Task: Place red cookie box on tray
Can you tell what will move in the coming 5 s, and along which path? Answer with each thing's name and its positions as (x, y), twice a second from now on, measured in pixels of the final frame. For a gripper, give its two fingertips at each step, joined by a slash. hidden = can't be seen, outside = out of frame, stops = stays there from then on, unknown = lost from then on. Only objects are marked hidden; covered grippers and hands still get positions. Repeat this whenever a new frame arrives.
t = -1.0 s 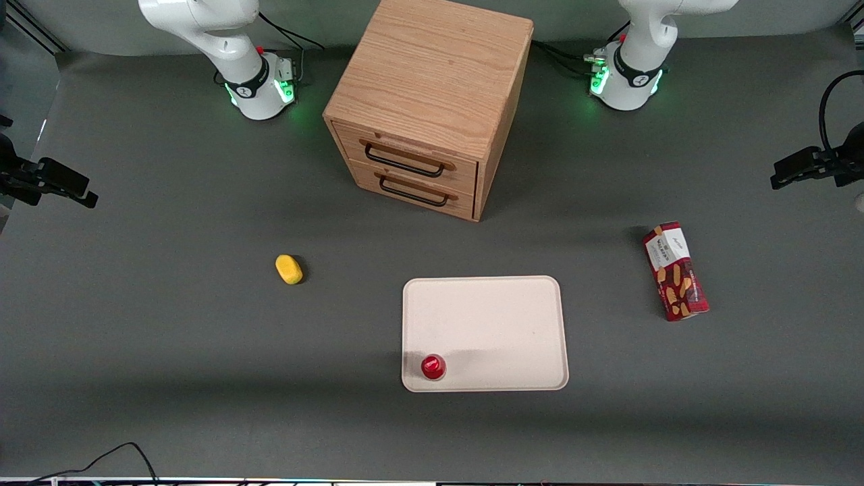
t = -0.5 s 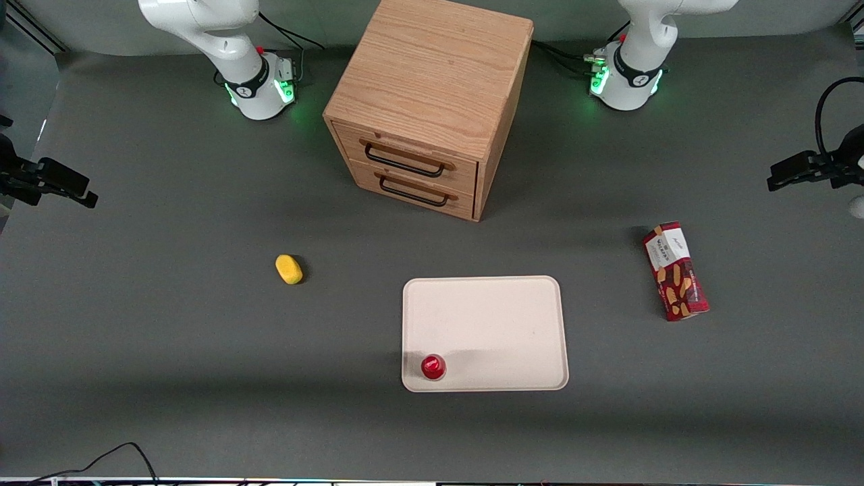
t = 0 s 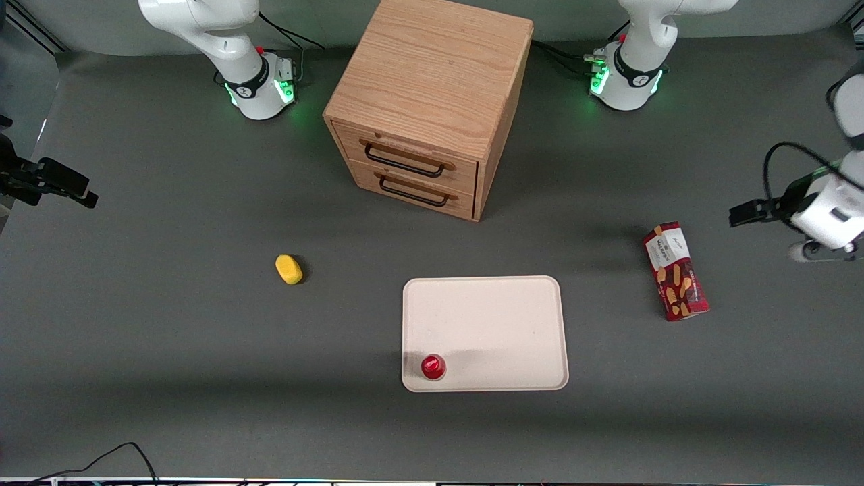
red cookie box: (676, 271) (676, 271) (676, 272) (674, 271) (673, 259) (725, 190) (679, 199) (581, 252) (540, 296) (534, 313) (534, 317)
gripper: (733, 222)/(783, 218) (687, 254)/(726, 249) (670, 282)/(705, 275) (669, 285)/(680, 283) (674, 272)/(678, 271) (726, 205)/(731, 205) (692, 215)/(697, 214) (584, 265)/(588, 262) (539, 322)/(543, 319) (535, 326)/(539, 325) (541, 329)/(544, 327)

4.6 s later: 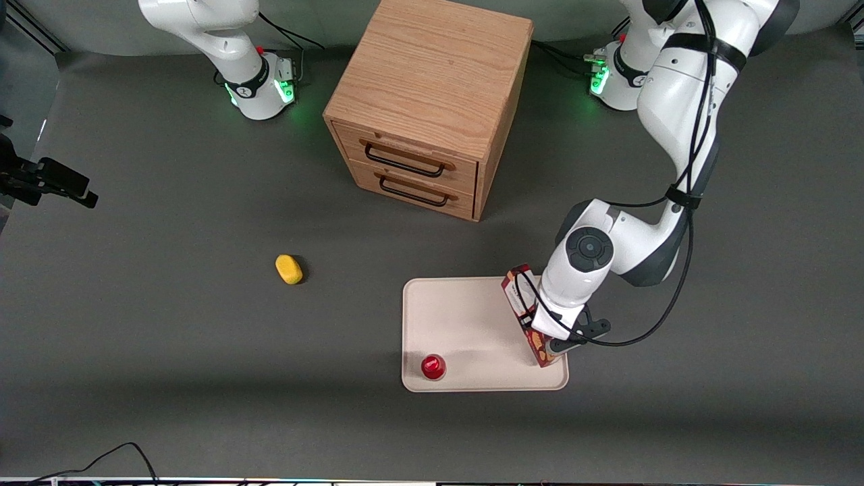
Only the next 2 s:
gripper: (537, 327)/(541, 325) (540, 329)/(544, 328) (535, 331)/(563, 320) (570, 288)/(612, 276) (683, 260)/(733, 254)

